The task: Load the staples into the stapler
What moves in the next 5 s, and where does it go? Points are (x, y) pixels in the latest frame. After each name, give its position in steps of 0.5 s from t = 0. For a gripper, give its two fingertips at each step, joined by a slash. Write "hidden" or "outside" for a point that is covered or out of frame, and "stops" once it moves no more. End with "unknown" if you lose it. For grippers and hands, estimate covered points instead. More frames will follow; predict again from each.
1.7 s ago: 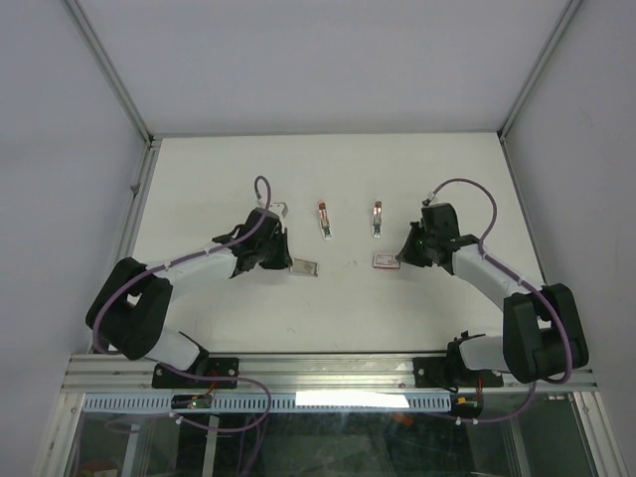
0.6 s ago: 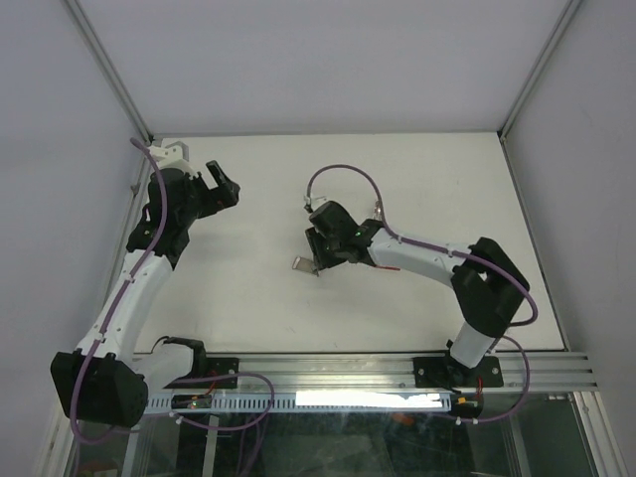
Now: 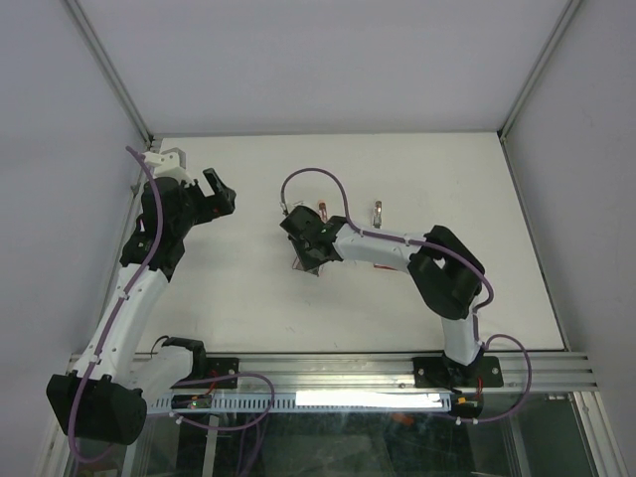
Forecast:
robot's right gripper: (309, 263)/(315, 260) (310, 264)/(315, 262) (310, 265)/(313, 263) (308, 264)/(312, 261) (309, 262)/(311, 261) (339, 223)/(341, 223) (374, 218)/(376, 218) (378, 215)/(380, 215) (378, 219)/(380, 219) stops

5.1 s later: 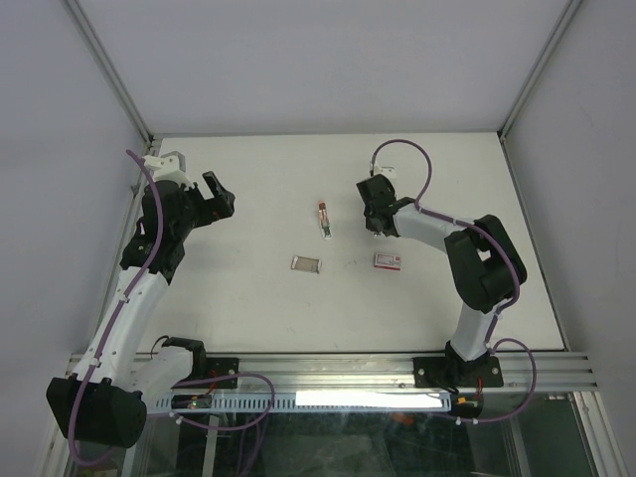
cardboard staple tray: (306, 264) (306, 264) (306, 264) (306, 264) (306, 264) (307, 264) (310, 266) (314, 268) (317, 267) stops
robot's right gripper: (378, 222)/(380, 222) (376, 222)/(382, 222) (361, 216)/(368, 215) (317, 258)/(323, 257) (305, 262)/(310, 261) (313, 265)/(318, 264) (314, 267)/(320, 265) (317, 264)/(324, 262) (322, 264)/(328, 263) (325, 263)/(325, 263) (322, 253)/(322, 253)

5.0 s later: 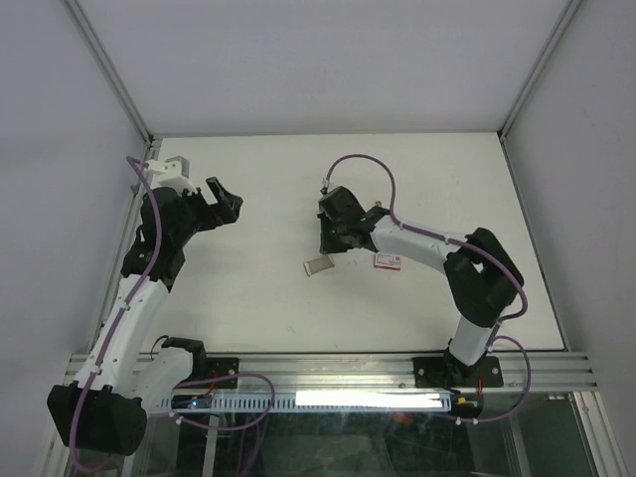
strip of staples: hidden (322, 254) (321, 222) (320, 223) (321, 226) (322, 229) (322, 229) (320, 230) (315, 235) hidden hidden
robot's left gripper: (208, 205)/(240, 198) (254, 217)/(279, 218) (290, 227)/(300, 234) (317, 230)/(321, 238) (321, 232)/(324, 237) (322, 231)/(325, 234) (323, 230)/(324, 232) (322, 230)/(323, 232) (317, 238)/(319, 239) (316, 292)/(319, 292) (324, 293)/(327, 293)
robot's right gripper: (322, 251)/(322, 251) (320, 251)/(320, 251) (320, 220)/(320, 220) (320, 221)/(320, 221) (320, 223)/(320, 223) (320, 225)/(320, 225) (320, 226)/(320, 226) (320, 226)/(320, 226) (330, 219)/(331, 217) (355, 235)/(363, 236) (367, 242)/(377, 243)

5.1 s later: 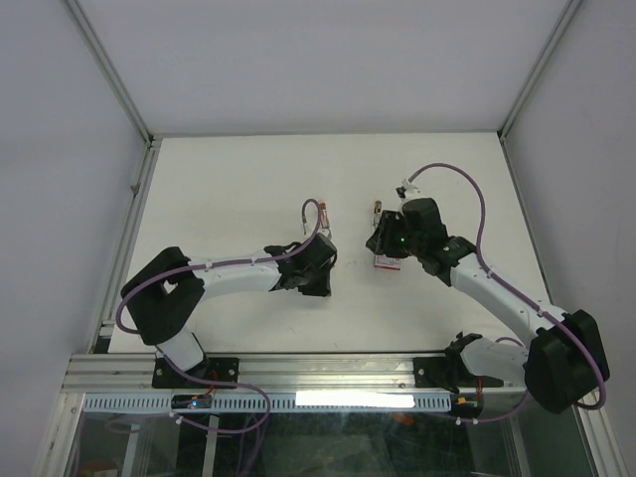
robot's left gripper: (325, 293)/(330, 293) (322, 292)/(342, 294) (264, 226)/(296, 221) (213, 208)/(245, 201) stops
robot's right gripper: (368, 243)/(378, 244) (368, 246)/(383, 247) (343, 268)/(361, 265) (325, 286)/(337, 282) (330, 289)/(337, 287) (331, 289)/(336, 287) (330, 289)/(335, 287) (330, 288)/(333, 287) (330, 257)/(332, 256) (329, 221)/(331, 220) (325, 220)/(327, 220)

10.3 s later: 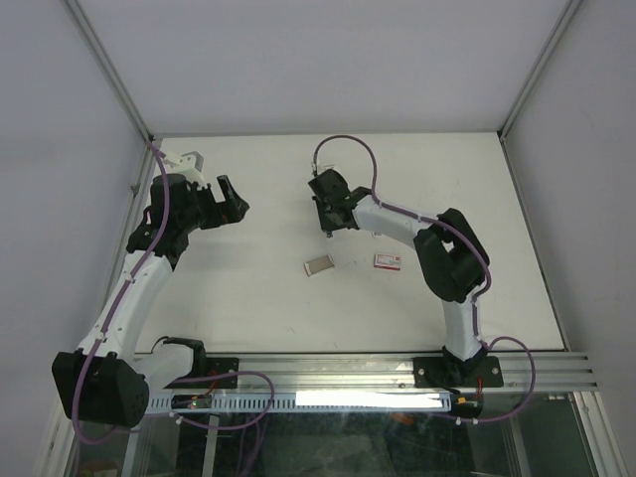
small pink stapler: (325, 220) (325, 220) (325, 221) (325, 221) (322, 226) (319, 233) (316, 261) (313, 289) (312, 297) stops
robot's left gripper: (215, 211)/(247, 204) (265, 205)/(291, 205) (305, 201)/(325, 206) (321, 199)/(333, 205) (327, 204)/(330, 206) (315, 214)/(319, 216) (303, 245)/(309, 245) (301, 275)/(307, 274) (301, 281)/(312, 280) (300, 285)/(319, 284) (309, 287)/(328, 288)
robot's right gripper: (329, 224)/(330, 224) (362, 211)/(377, 210) (372, 228)/(386, 228) (367, 226)/(381, 226) (368, 224)/(381, 224) (370, 228)/(384, 229) (356, 272)/(369, 274) (346, 281)/(359, 285) (339, 291)/(352, 295) (335, 297)/(344, 300) (329, 299)/(336, 301)

